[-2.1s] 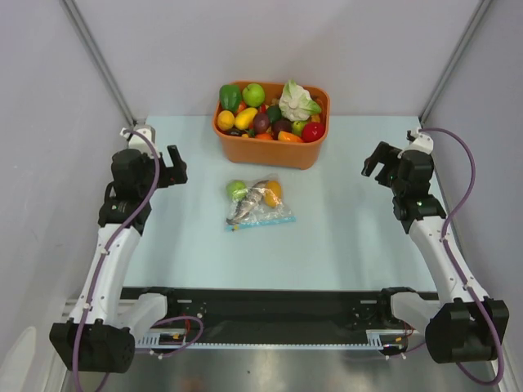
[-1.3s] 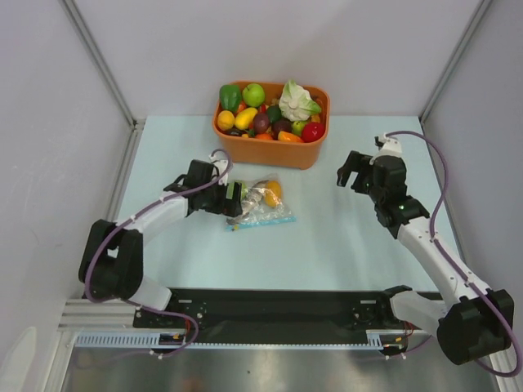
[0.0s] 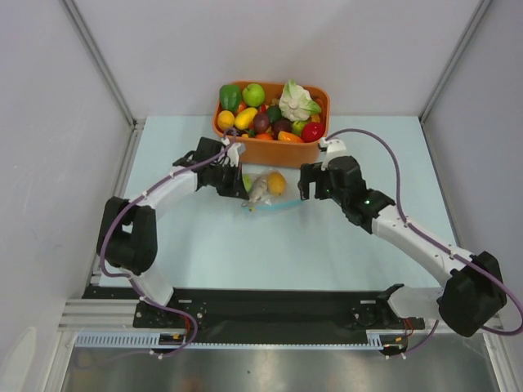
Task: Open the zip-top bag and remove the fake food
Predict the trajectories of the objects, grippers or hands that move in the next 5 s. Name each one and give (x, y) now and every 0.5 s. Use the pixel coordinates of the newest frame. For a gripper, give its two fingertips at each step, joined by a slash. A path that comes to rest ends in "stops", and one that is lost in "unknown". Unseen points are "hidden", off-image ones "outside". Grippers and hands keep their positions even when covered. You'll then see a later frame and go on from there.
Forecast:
clear zip-top bag with blue seal: (269, 190) (264, 189) (261, 190) (261, 192) (261, 192) (274, 202) (266, 203) (266, 203) (267, 202) (269, 206) (270, 213)
gray toy fish: (258, 189) (258, 189) (259, 189) (261, 189) (261, 191) (270, 201) (266, 203) (264, 204) (263, 206) (265, 211) (265, 218)
yellow-orange toy fruit: (277, 183) (276, 185) (275, 186) (276, 186) (277, 188) (285, 199) (280, 206) (282, 211) (283, 211) (285, 215) (286, 224)
round green toy vegetable: (244, 184) (243, 188) (243, 191) (245, 194) (246, 197) (253, 203) (245, 210) (244, 203) (244, 202) (245, 207) (246, 212)
robot's left gripper: (248, 198)/(248, 198) (254, 198)/(254, 198) (258, 198)/(258, 198) (260, 198)/(260, 198) (261, 201)/(261, 201) (252, 195)/(264, 195) (236, 147)/(249, 159) (254, 162)/(266, 176) (260, 174)/(268, 184) (268, 188)/(268, 188) (271, 195)/(271, 195)
robot's right gripper: (298, 184)/(325, 179) (271, 203)/(293, 185) (274, 221)/(291, 199) (270, 219)/(286, 197) (279, 200)/(279, 199) (280, 203)/(280, 203) (277, 191)/(277, 191) (276, 195)/(276, 195) (276, 195)/(276, 195) (275, 194)/(276, 193) (274, 189)/(279, 181)

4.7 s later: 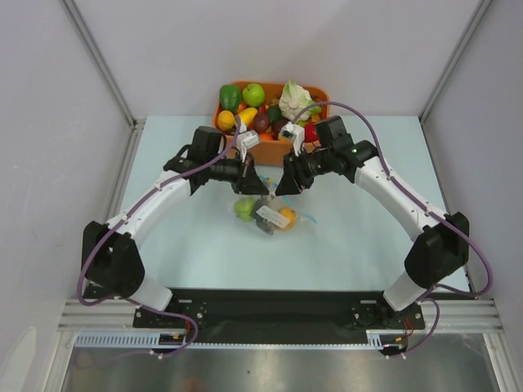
clear zip-top bag with blue seal: (269, 208) (271, 216) (273, 219) (275, 219) (275, 219) (278, 218) (280, 217) (274, 208) (267, 201) (260, 197) (255, 197)
gray toy fish: (265, 214) (265, 221) (266, 223) (267, 224) (269, 223) (272, 223) (274, 222) (267, 214) (261, 208) (253, 206) (247, 206)
yellow-orange toy fruit: (285, 218) (286, 227) (288, 231) (290, 231) (291, 230) (294, 229) (296, 229) (290, 219) (284, 213) (277, 211) (271, 211)
round green toy vegetable: (245, 209) (246, 214) (248, 216) (249, 216) (251, 216) (253, 216) (254, 216) (248, 210) (242, 204) (235, 202) (229, 203)
robot's left gripper: (269, 192)/(269, 192) (271, 197)/(271, 197) (272, 201)/(272, 201) (275, 201)/(275, 201) (275, 201)/(275, 201) (278, 197)/(278, 197) (277, 196)/(277, 196) (271, 191)/(271, 191) (261, 183)/(261, 183) (249, 176)/(249, 176) (240, 175)/(240, 175)
robot's right gripper: (276, 193)/(281, 188) (270, 191)/(276, 183) (273, 187)/(278, 178) (272, 188)/(275, 182) (274, 190)/(274, 189) (275, 189)/(276, 189) (283, 192)/(283, 191) (285, 195)/(285, 194) (286, 196)/(287, 195) (288, 198)/(288, 197) (290, 201)/(291, 200)

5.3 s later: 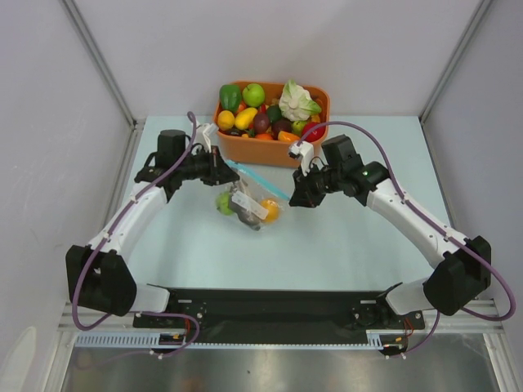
clear zip-top bag with blue seal: (252, 198) (253, 203) (258, 214) (259, 216) (259, 216) (260, 217) (260, 217) (260, 219) (258, 220) (256, 222) (255, 226)
gray toy fish: (244, 206) (244, 211) (248, 221) (249, 223) (249, 223) (249, 224) (249, 224) (249, 225) (249, 227) (247, 229) (243, 233)
yellow-orange toy fruit: (268, 211) (266, 215) (270, 226) (270, 229) (271, 229) (272, 229) (272, 229) (272, 232) (271, 234) (268, 236) (263, 247)
round green toy vegetable: (226, 203) (226, 208) (230, 217) (230, 219) stops
robot's left gripper: (237, 176)/(237, 176) (245, 188)/(245, 188) (250, 199)/(250, 199) (250, 199)/(250, 199) (251, 200)/(251, 200) (252, 201)/(252, 201) (252, 201)/(252, 201) (254, 202)/(254, 203) (254, 203)/(255, 204) stops
robot's right gripper: (291, 202)/(292, 202) (289, 200)/(297, 192) (277, 198)/(278, 197) (273, 204)/(274, 203) (273, 207)/(273, 207) (277, 204)/(277, 204) (270, 209)/(270, 208) (259, 210)/(261, 208) (254, 218)/(262, 207) (250, 217)/(255, 208) (254, 217)/(254, 217)

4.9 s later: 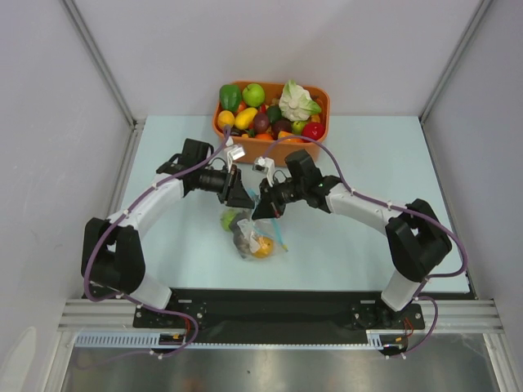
clear zip-top bag with blue seal: (254, 226) (261, 228) (263, 212) (264, 211) (265, 213) (264, 214) (262, 213) (262, 215) (261, 216) (260, 216) (261, 209)
gray toy fish: (242, 233) (250, 234) (255, 211) (258, 208) (259, 209) (258, 210) (257, 211) (256, 213) (254, 215) (255, 214) (264, 202)
yellow-orange toy fruit: (262, 247) (270, 248) (268, 233) (268, 233) (266, 235) (266, 235) (266, 233) (269, 233) stops
round green toy vegetable: (232, 220) (241, 221) (253, 200) (257, 198) (259, 202) (258, 205) (254, 210) (253, 212) (250, 212) (249, 212) (260, 205)
robot's left gripper: (253, 203)/(256, 206) (250, 202)/(255, 206) (253, 194)/(260, 200) (250, 196)/(260, 201) (258, 201)/(258, 201) (253, 201)/(253, 201) (250, 201)/(250, 201) (251, 202)/(251, 202) (252, 202)/(252, 202) (250, 202)/(250, 202) (238, 195)/(238, 195)
robot's right gripper: (253, 216)/(253, 216) (261, 217)/(261, 217) (262, 202)/(262, 202) (261, 201)/(261, 201) (264, 201)/(264, 201) (266, 202)/(269, 200) (264, 202)/(270, 199) (258, 202)/(264, 198) (252, 203)/(257, 200) (253, 203)/(253, 203) (266, 198)/(266, 198)

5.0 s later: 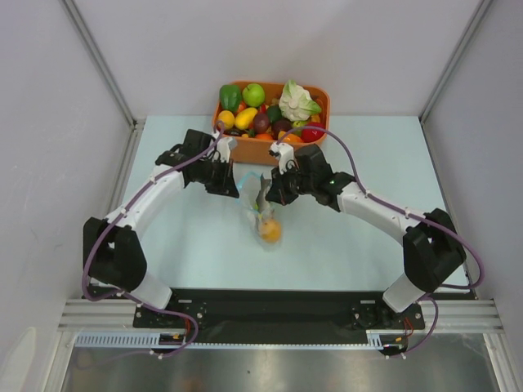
gray toy fish: (264, 203) (260, 189) (263, 165) (273, 130) (282, 110) (284, 116) (286, 121) (288, 125) stops
robot's left gripper: (238, 195)/(238, 195) (247, 191)/(247, 191) (248, 190)/(248, 190) (248, 191)/(248, 191) (248, 192)/(248, 192) (247, 193)/(247, 193) (247, 193)/(247, 193) (249, 192)/(249, 192) (250, 192)/(250, 192) (248, 197)/(248, 197) (246, 198)/(246, 198)
robot's right gripper: (266, 198)/(266, 198) (259, 183)/(259, 183) (261, 165)/(261, 165) (279, 123)/(279, 123) (288, 103)/(288, 103) (295, 110)/(295, 110) (288, 117)/(311, 113) (316, 93)/(343, 90) (254, 161)/(269, 150) (242, 197)/(253, 192) (253, 202)/(268, 199)

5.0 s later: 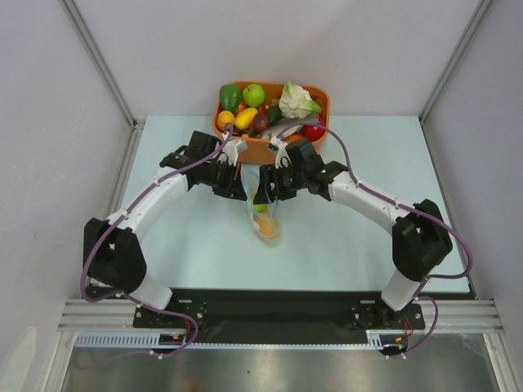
clear zip-top bag with blue seal: (263, 207) (263, 209) (262, 210) (264, 217) (265, 220) (267, 219) (266, 217) stops
yellow-orange toy fruit: (266, 227) (266, 228) (266, 227) (271, 231) (270, 230) (267, 218) (262, 192) (291, 117) (278, 94) (270, 89) (268, 97)
robot's left gripper: (246, 198)/(246, 198) (245, 201)/(245, 201) (245, 201)/(245, 201) (244, 206)/(244, 206) (245, 208)/(245, 208) (245, 208)/(245, 208) (243, 208)/(243, 208) stops
robot's right gripper: (254, 202)/(268, 199) (245, 207)/(257, 200) (251, 214)/(261, 208) (258, 228)/(273, 220) (260, 234)/(275, 227) (259, 218)/(273, 213) (253, 195)/(266, 191) (288, 113)/(305, 111) (273, 98)/(288, 95) (261, 85)/(277, 83) (265, 84)/(289, 82)

